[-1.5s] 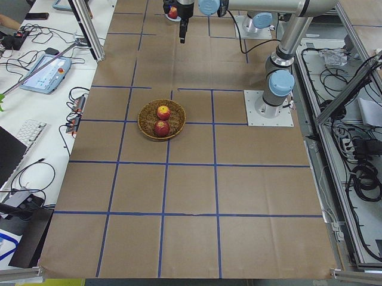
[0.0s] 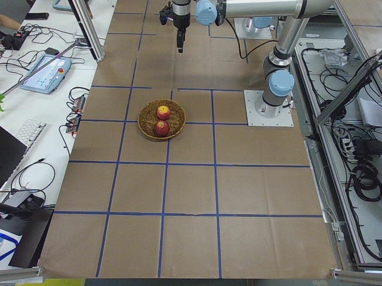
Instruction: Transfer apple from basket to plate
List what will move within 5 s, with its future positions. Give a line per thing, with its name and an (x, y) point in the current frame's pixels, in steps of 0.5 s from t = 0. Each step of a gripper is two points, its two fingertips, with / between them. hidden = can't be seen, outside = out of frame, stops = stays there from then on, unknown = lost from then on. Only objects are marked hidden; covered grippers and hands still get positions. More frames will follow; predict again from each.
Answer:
red-yellow apple: (164, 113) (164, 113) (164, 113) (164, 113) (164, 113) (164, 113) (164, 113) (164, 109) (166, 92) (171, 66) (173, 57)
right gripper: (180, 52)/(180, 48) (172, 75)/(173, 69) (164, 97)/(166, 91) (160, 111)/(164, 105) (159, 116)/(165, 110) (158, 117)/(165, 111) (157, 117)/(165, 112) (158, 113)/(165, 108) (162, 96)/(167, 90) (169, 71)/(171, 65) (172, 61)/(173, 56)

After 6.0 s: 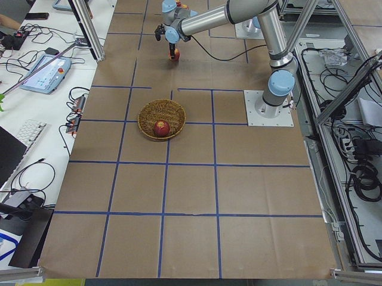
red-yellow apple: (174, 55) (174, 55) (174, 55) (174, 55) (174, 55) (174, 55) (174, 55) (172, 51) (170, 45) (168, 39) hidden
right gripper: (173, 58)/(174, 54) (174, 49)/(174, 44) (175, 39)/(175, 35) (176, 33)/(176, 29) (178, 37)/(179, 33) (180, 41)/(181, 37) (181, 44)/(181, 39) stops
left gripper: outside outside outside outside outside (170, 34)/(170, 29) (172, 51)/(173, 46) (172, 54)/(173, 48) (169, 49)/(171, 43) (167, 44)/(168, 38) (170, 35)/(171, 30)

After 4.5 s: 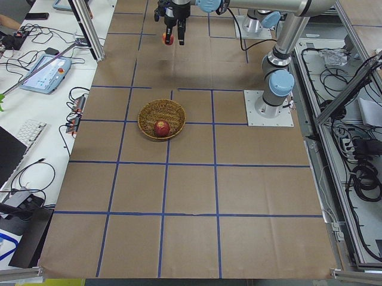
left gripper: (167, 44)/(168, 38) (170, 34)/(171, 29) (174, 25)/(175, 21) (177, 16)/(178, 12) (178, 17)/(178, 13) (178, 18)/(178, 13) (178, 17)/(178, 13) (178, 17)/(178, 12) outside outside outside

